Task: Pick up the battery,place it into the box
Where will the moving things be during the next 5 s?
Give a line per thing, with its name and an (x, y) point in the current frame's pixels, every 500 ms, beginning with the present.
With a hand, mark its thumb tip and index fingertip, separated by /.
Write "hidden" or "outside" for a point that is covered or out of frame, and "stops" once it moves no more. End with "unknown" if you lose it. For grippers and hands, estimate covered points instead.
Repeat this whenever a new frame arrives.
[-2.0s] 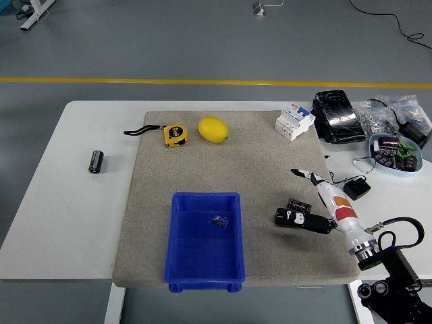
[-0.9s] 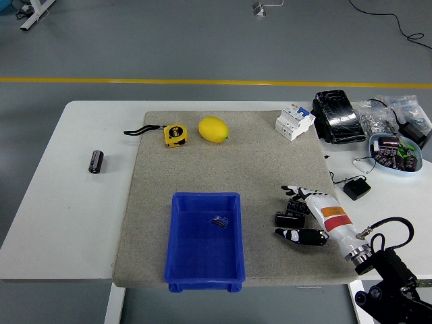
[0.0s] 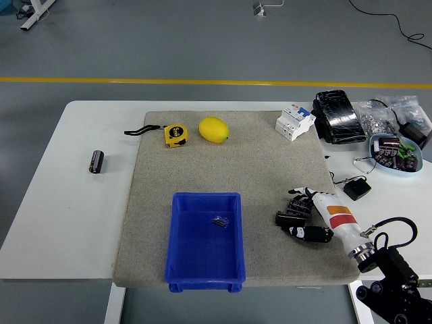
black cylindrical battery: (290, 220) (291, 220) (286, 219) (286, 219) (284, 217) (285, 215) (278, 214) (269, 208) stops
black cylindrical battery: (300, 208) (300, 210) (304, 213) (304, 213) (309, 211) (308, 215) (303, 216) (296, 218) stops
white and black robot hand: (281, 227)/(288, 192) (281, 228)/(289, 201) (290, 227)/(292, 208) (291, 227)/(292, 209) (293, 222)/(291, 203) (296, 218)/(293, 201) (288, 214)/(288, 197) (277, 205)/(280, 193) (275, 189)/(278, 176) (277, 207)/(275, 178) (284, 224)/(279, 185)

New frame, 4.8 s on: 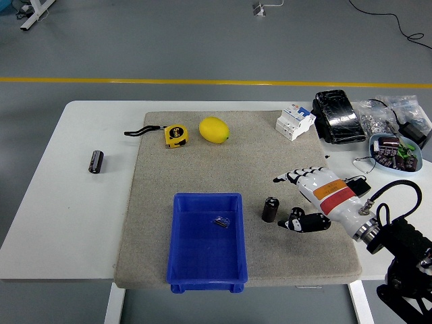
white and black robot hand: (277, 223)/(273, 181) (293, 225)/(287, 190) (291, 232)/(289, 201) (290, 233)/(288, 204) (291, 232)/(290, 207) (292, 231)/(291, 209) (291, 230)/(291, 212) (291, 230)/(290, 212) (292, 227)/(290, 209) stops

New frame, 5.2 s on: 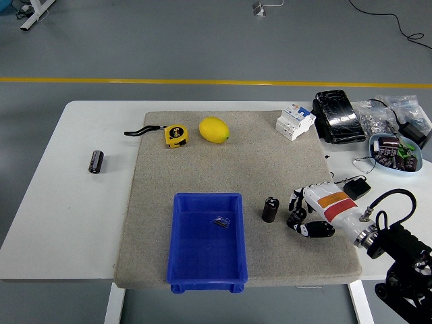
black cylindrical battery: (296, 218) (295, 219) (294, 219) (294, 219) (294, 219) (295, 218) (295, 218) (295, 218) (296, 216) (294, 211) (286, 197)
white and black robot hand: (290, 225)/(290, 210) (289, 227)/(288, 212) (290, 229)/(283, 212) (292, 229)/(284, 210) (292, 230)/(286, 213) (293, 229)/(286, 212) (292, 228)/(286, 212) (291, 229)/(284, 214) (290, 227)/(285, 214) (289, 222)/(284, 208) (281, 207)/(276, 194)

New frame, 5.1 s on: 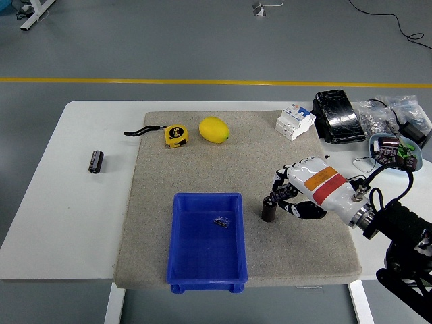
black cylindrical battery: (283, 193) (249, 198) (202, 230) (196, 217) (210, 223) stops
white and black robot hand: (279, 203)/(273, 190) (244, 209)/(238, 196) (199, 240)/(190, 225) (192, 228)/(167, 201) (198, 221)/(168, 183) (248, 210)/(218, 177) (269, 216)/(239, 183) (273, 220)/(248, 189) (275, 222)/(258, 196) (275, 220)/(261, 199) (272, 217)/(262, 201)

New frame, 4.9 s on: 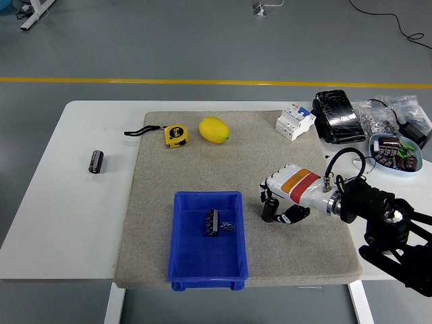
black cylindrical battery: (270, 210) (269, 209) (270, 209) (271, 209) (271, 209) (272, 209) (273, 210) (275, 210) (288, 222) stops
white and black robot hand: (273, 217)/(263, 201) (271, 215)/(262, 200) (272, 215)/(263, 201) (271, 217)/(263, 204) (273, 217)/(264, 203) (273, 217)/(264, 205) (274, 217)/(263, 206) (274, 217)/(263, 207) (271, 217)/(258, 207) (287, 219)/(267, 187) (280, 221)/(275, 188)

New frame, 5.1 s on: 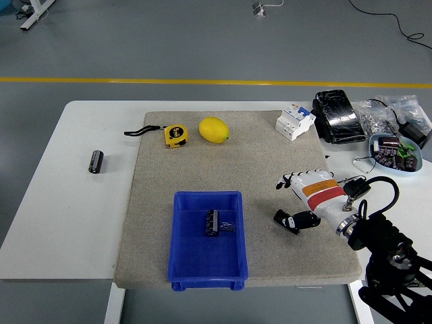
black cylindrical battery: (288, 222) (288, 221) (288, 221) (288, 222) (287, 221) (288, 217) (292, 212) (295, 211) (296, 216) (293, 217) (293, 219)
white and black robot hand: (279, 221)/(276, 188) (279, 227)/(281, 199) (281, 234)/(288, 212) (279, 234)/(287, 214) (280, 230)/(286, 214) (283, 225)/(287, 210) (290, 220)/(289, 205) (296, 219)/(290, 205) (298, 224)/(289, 211) (296, 225)/(287, 212) (296, 226)/(286, 214)

